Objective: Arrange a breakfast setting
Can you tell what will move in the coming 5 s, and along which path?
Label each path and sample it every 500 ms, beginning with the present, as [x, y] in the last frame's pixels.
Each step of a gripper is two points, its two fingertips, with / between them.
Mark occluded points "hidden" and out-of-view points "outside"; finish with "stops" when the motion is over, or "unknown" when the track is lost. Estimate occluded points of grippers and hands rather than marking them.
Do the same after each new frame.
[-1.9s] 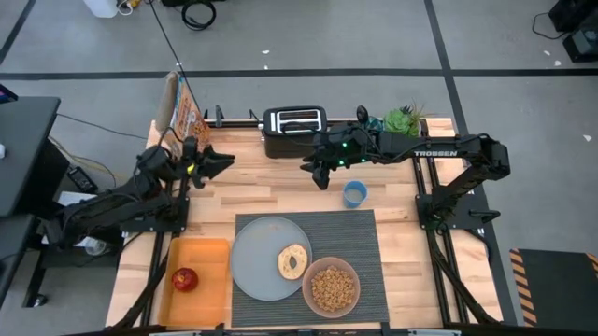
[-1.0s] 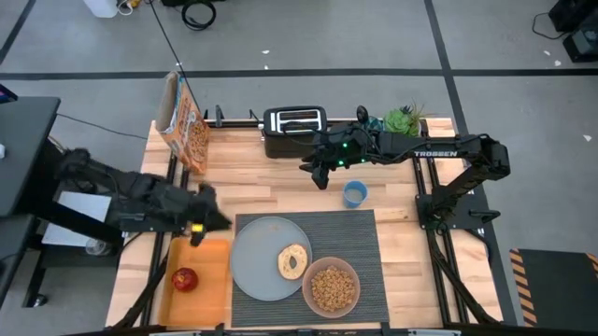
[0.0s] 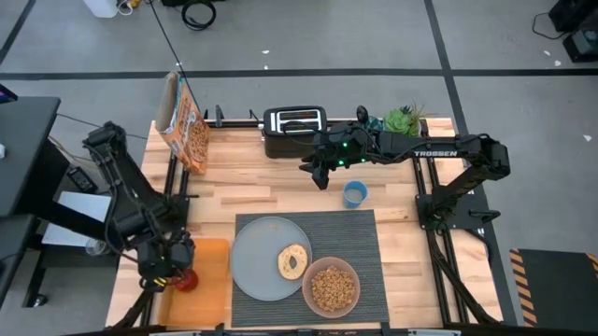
red apple: [185, 279] [185, 279] [185, 279] [183, 282] [178, 286] [203, 277] [228, 268] [251, 263] stops
robot's left gripper: [182, 274]/[180, 279] [182, 272]/[178, 280] [181, 274]/[178, 281] [177, 280]/[176, 282] [172, 284]/[172, 285] [189, 285]/[189, 286] [222, 262]/[222, 263] [246, 258]/[246, 259] [252, 261]/[252, 262] [252, 259]/[253, 264] [254, 248]/[254, 256]
robot's right gripper: [299, 168]/[302, 162] [299, 168]/[302, 162] [299, 168]/[302, 161] [299, 168]/[302, 161] [299, 168]/[302, 161] [297, 166]/[300, 160] [295, 177]/[297, 171] [300, 190]/[301, 182] [314, 178]/[315, 171] [315, 177]/[317, 169] [326, 164]/[330, 157]

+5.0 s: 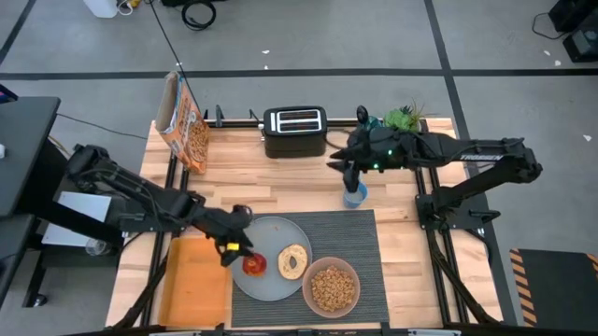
metal spoon: [363, 127] hidden [363, 127] [363, 127] [363, 127] [363, 127] [363, 127] [364, 127] [366, 127] [369, 129] [368, 141]
robot's left gripper: [254, 248]/[254, 256] [267, 207]/[268, 213] [266, 196]/[266, 202] stops
robot's right gripper: [326, 164]/[330, 157] [350, 130]/[355, 125] [354, 114]/[364, 104] [349, 114]/[366, 101] [350, 118]/[364, 106] [349, 120]/[364, 109] [352, 118]/[363, 110] [355, 120]/[364, 113] [358, 114]/[368, 107] [369, 103]/[380, 96] [367, 120]/[372, 110]

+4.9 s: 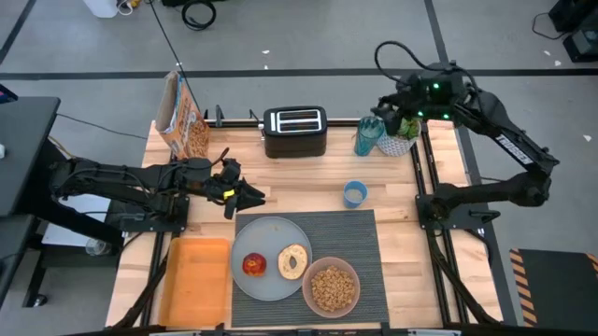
metal spoon: [371, 129] [363, 189] [373, 244] [369, 268] [366, 269] [362, 268] [361, 267] [359, 267] [363, 268] [367, 274] [368, 275]
robot's right gripper: [370, 110]/[378, 101] [366, 172]/[363, 162] [365, 229]/[362, 221] [362, 253]/[359, 246] [359, 253]/[357, 246] [359, 250]/[357, 245] [357, 250]/[356, 244] [353, 253]/[351, 247] [357, 249]/[356, 244] [361, 252]/[360, 245] [364, 257]/[364, 249]

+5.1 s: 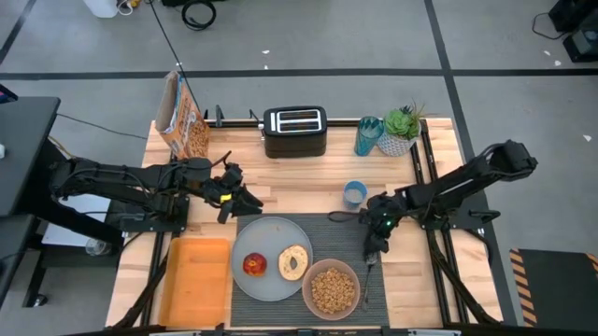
robot's left gripper: [264, 205]/[262, 211] [263, 208]/[261, 214] [263, 208]/[261, 214] [263, 208]/[261, 214] [263, 208]/[261, 214] [256, 189]/[255, 196] [249, 185]/[249, 189] [239, 186]/[239, 186] [236, 179]/[236, 179] stops
robot's right gripper: [364, 256]/[364, 248] [378, 251]/[379, 239] [382, 250]/[380, 237] [382, 255]/[381, 243] [371, 253]/[371, 241] [374, 241]/[375, 232] [369, 209]/[369, 205] [375, 199]/[375, 199] [378, 181]/[378, 181] [376, 193]/[376, 190] [376, 193]/[376, 190]

